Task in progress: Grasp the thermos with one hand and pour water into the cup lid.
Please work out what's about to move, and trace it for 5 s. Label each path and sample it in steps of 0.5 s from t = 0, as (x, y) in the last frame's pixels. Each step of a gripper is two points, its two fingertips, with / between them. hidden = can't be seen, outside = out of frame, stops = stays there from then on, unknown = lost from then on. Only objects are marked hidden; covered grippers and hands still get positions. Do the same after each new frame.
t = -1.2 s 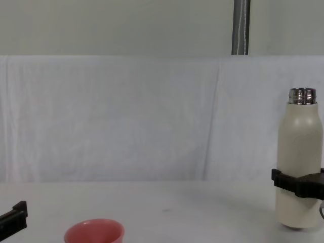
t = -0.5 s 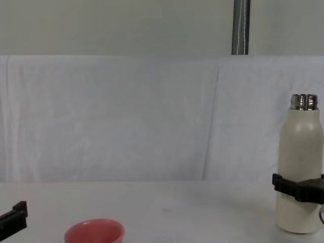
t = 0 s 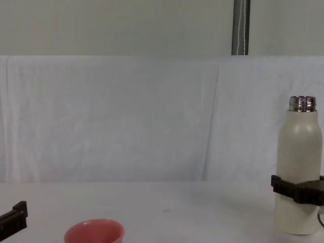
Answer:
robot's right gripper: (272, 176)/(306, 175) (271, 176)/(307, 175) (272, 176)/(307, 175) (269, 171)/(305, 169) (269, 173)/(305, 171) (276, 178)/(312, 175) (289, 180)/outside (283, 181)/(322, 178) (267, 187)/(306, 182) (254, 194)/(293, 187) (250, 203)/(288, 195)

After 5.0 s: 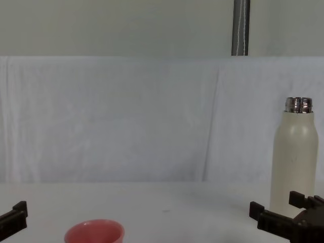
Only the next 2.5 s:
robot's right gripper: (250, 203)/(288, 195) (245, 214)/(282, 205) (239, 215)/(275, 205) stops

